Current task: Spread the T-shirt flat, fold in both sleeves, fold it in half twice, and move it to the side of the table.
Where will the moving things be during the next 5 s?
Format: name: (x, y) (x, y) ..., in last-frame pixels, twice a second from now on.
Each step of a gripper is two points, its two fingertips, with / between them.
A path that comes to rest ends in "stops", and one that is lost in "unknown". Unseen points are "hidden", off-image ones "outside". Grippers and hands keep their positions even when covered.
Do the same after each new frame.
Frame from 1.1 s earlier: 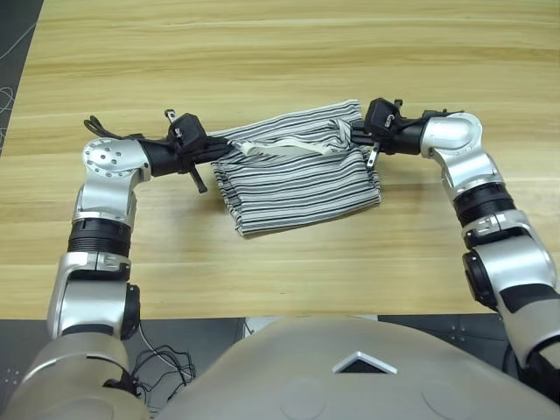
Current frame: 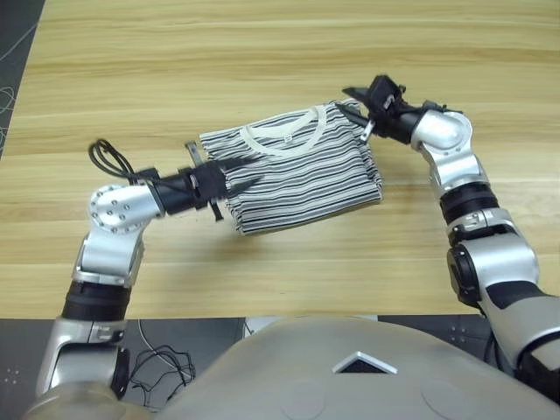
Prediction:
black and white striped T-shirt: (293, 167) (293, 167) (287, 208) (286, 208) (300, 190) (324, 160) (336, 149) stops
left gripper: (260, 157)/(263, 177) (253, 199)/(253, 211) (182, 136)/(177, 145) (182, 119)/(179, 128) (198, 118)/(196, 127) (226, 128)/(224, 139) (253, 153)/(253, 171) (264, 174)/(261, 205) (280, 176)/(274, 213) (303, 169)/(296, 207) (303, 179)/(297, 207)
right gripper: (342, 90)/(335, 103) (342, 142)/(339, 157) (318, 236)/(320, 250) (295, 176)/(293, 191) (305, 140)/(302, 153) (337, 120)/(333, 128) (380, 68)/(372, 80) (423, 119)/(418, 143) (415, 178)/(415, 206) (379, 183)/(382, 211) (371, 186)/(375, 205)

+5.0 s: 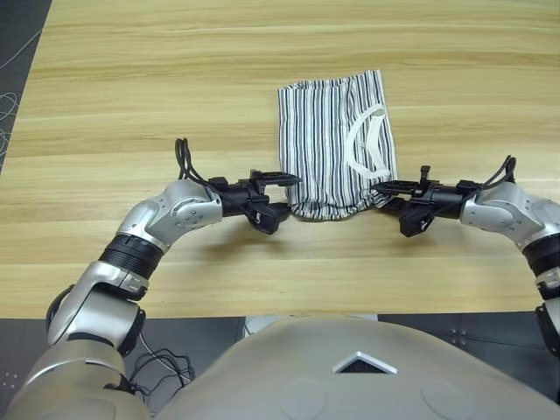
black and white striped T-shirt: (338, 147) (338, 146) (334, 181) (320, 219) (313, 202) (307, 192) (302, 185) (302, 185) (400, 130) (544, 156) (544, 161)
left gripper: (303, 179)/(297, 207) (304, 191)/(301, 197) (299, 225)/(297, 233) (282, 257)/(280, 267) (258, 215)/(259, 227) (241, 176)/(244, 188) (222, 140)/(229, 151) (200, 113)/(210, 124) (208, 98)/(222, 107) (181, 60)/(195, 58) (256, 109)/(270, 114)
right gripper: (371, 186)/(375, 205) (374, 192)/(377, 199) (378, 229)/(382, 237) (377, 236)/(381, 246) (362, 182)/(363, 196) (358, 152)/(357, 168) (343, 129)/(341, 148) (288, 137)/(286, 159) (376, 109)/(372, 118) (505, 0)/(536, 0) (353, 129)/(339, 139)

